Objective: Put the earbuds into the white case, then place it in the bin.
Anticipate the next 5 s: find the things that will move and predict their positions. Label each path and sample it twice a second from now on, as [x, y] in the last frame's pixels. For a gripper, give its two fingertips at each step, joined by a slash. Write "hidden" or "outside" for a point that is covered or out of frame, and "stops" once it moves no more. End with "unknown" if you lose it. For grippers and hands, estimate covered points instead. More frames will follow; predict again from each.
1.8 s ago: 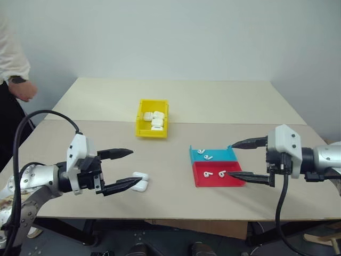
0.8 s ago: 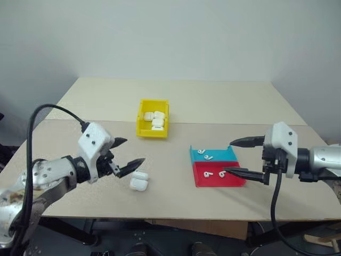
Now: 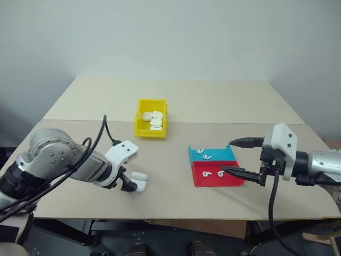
white earbud case: [139, 182] [140, 181] [142, 181] [139, 180] [136, 179] [134, 179] [134, 179] [134, 180] [135, 180] [134, 178] [152, 158]
left gripper: [127, 171]/[137, 187] [132, 172]/[144, 187] [137, 174]/[151, 187] [134, 175]/[147, 187] [130, 176]/[142, 187] [127, 178]/[138, 189] [126, 180]/[137, 192] [127, 180]/[137, 192] [128, 180]/[139, 191] [127, 178]/[136, 187] [146, 157]/[157, 169]
right gripper: [229, 143]/[220, 167] [228, 142]/[220, 167] [228, 142]/[219, 166] [228, 143]/[218, 167] [227, 145]/[218, 169] [226, 146]/[217, 169] [226, 147]/[217, 170] [226, 148]/[216, 172] [226, 150]/[216, 173] [226, 149]/[217, 173] [225, 151]/[219, 176]

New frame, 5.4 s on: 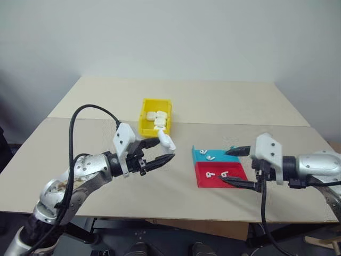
white earbud case: [166, 142] [172, 146] [177, 148] [179, 149] [179, 148] [184, 143] [191, 138] [195, 140] [196, 140] [189, 136] [184, 134]
white earbud: [224, 174] [223, 174] [222, 174] [221, 173] [220, 163] [212, 134] [199, 119] [199, 127] [199, 130] [192, 130] [186, 127]
left gripper: [162, 140]/[175, 155] [168, 143]/[181, 160] [173, 145]/[186, 163] [175, 146]/[189, 165] [175, 145]/[190, 164] [180, 140]/[194, 159] [187, 136]/[201, 155] [191, 138]/[204, 158] [192, 138]/[205, 159] [185, 134]/[199, 154] [180, 132]/[195, 151]
right gripper: [225, 153]/[221, 179] [224, 158]/[222, 179] [223, 161]/[224, 178] [222, 166]/[224, 176] [220, 160]/[221, 165] [212, 131]/[209, 137] [201, 116]/[194, 121] [200, 124]/[193, 130] [204, 122]/[196, 135] [212, 118]/[201, 138] [204, 128]/[203, 146]

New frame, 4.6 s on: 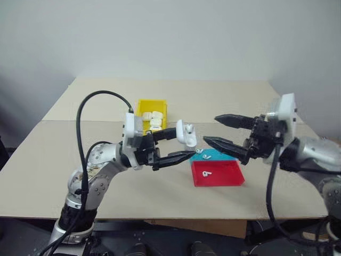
white earbud case: [186, 135] [183, 134] [181, 135] [179, 135] [179, 134] [183, 135] [193, 137] [198, 138] stops
white earbud: [189, 129] [186, 127] [183, 128] [182, 128] [181, 128] [185, 129] [196, 131] [201, 132] stops
white earbud: [207, 157] [205, 156] [204, 156] [203, 157] [202, 157] [210, 147] [231, 123] [222, 124] [203, 136] [202, 139] [201, 141]
left gripper: [182, 132]/[196, 153] [179, 132]/[194, 151] [177, 132]/[192, 152] [175, 132]/[190, 152] [174, 132]/[190, 151] [178, 133]/[193, 153] [189, 135]/[203, 155] [194, 135]/[208, 156] stops
right gripper: [214, 118]/[203, 138] [202, 130]/[203, 148] [201, 142]/[204, 156] [202, 150]/[205, 158] [202, 153]/[203, 159] [210, 145]/[209, 150] [231, 120]/[227, 127] [223, 121]/[218, 128] [205, 132]/[200, 140] [204, 132]/[200, 145] [203, 133]/[199, 150]

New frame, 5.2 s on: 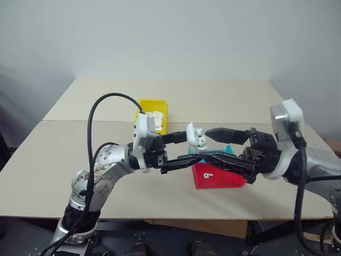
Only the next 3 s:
white earbud case: [197, 138] [198, 139] [210, 143] [206, 143] [184, 118] [151, 102] [155, 110]
white earbud: [199, 132] [200, 133] [212, 138] hidden hidden hidden hidden
white earbud: [201, 142] [202, 143] [214, 145] hidden hidden hidden hidden
left gripper: [192, 136]/[206, 156] [194, 137]/[206, 156] [206, 138]/[217, 157] [200, 135]/[211, 153] [179, 117]/[192, 128] [145, 106]/[159, 106] [146, 109]/[161, 108]
right gripper: [204, 133]/[199, 155] [217, 126]/[214, 136] [191, 119]/[190, 122] [199, 134]/[198, 137] [216, 116]/[215, 119] [209, 119]/[207, 121] [204, 121]/[202, 123]

